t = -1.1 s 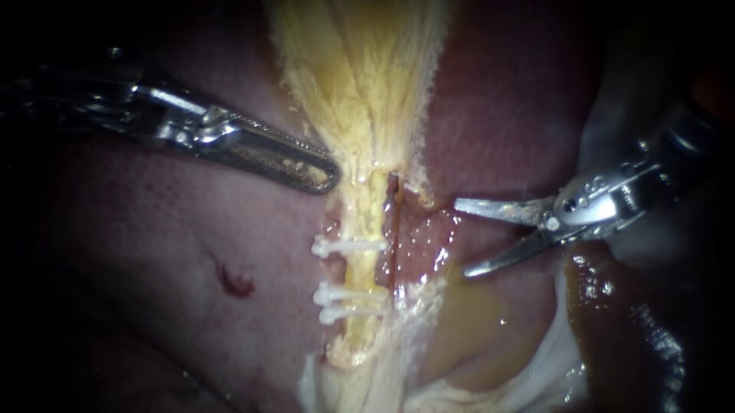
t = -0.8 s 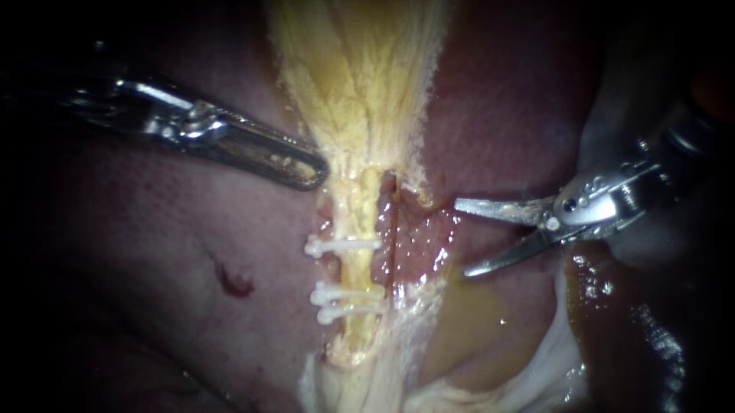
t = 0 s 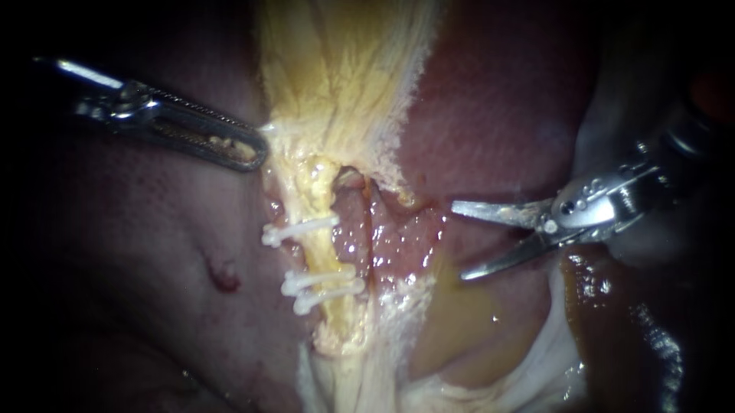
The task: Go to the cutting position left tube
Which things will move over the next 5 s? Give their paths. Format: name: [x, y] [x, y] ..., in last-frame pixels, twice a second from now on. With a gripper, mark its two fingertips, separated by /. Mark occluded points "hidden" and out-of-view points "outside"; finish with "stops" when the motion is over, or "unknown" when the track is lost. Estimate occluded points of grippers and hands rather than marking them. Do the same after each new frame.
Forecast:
yellow tube with white clips: [324, 255] [324, 256] [327, 257] [328, 258] [329, 258] [329, 259] [327, 260] [322, 260] [317, 261] [314, 264] [310, 268]
left gripper: [265, 156]/[268, 148] [268, 158]/[270, 150] [271, 161]/[273, 153] [272, 161]/[275, 153] [273, 162]/[276, 154] [274, 162]/[276, 154] stops
right gripper: [451, 206]/[462, 278] [387, 232]/[393, 302] [343, 241]/[346, 306] [336, 234]/[337, 296] [330, 228]/[330, 287] [327, 231]/[327, 288] [307, 242]/[304, 299] [279, 246]/[276, 304] [262, 249]/[263, 305] [253, 258]/[259, 319] [246, 266]/[254, 329]

